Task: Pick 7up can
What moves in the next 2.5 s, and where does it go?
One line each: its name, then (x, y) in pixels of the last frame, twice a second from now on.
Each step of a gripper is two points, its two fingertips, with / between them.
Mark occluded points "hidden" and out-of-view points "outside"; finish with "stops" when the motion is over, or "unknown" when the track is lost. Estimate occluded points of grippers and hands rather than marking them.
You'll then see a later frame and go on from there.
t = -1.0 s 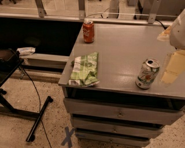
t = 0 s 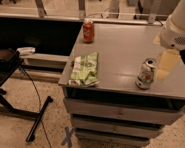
silver and green 7up can: (148, 73) (148, 73) (148, 73) (147, 71) (147, 66) (148, 64)
robot gripper with yellow fingers: (158, 80)/(154, 42) (155, 79)/(152, 44) (152, 79)/(150, 46) (149, 73)/(148, 56) (150, 68)/(148, 57) (150, 66)/(148, 55)

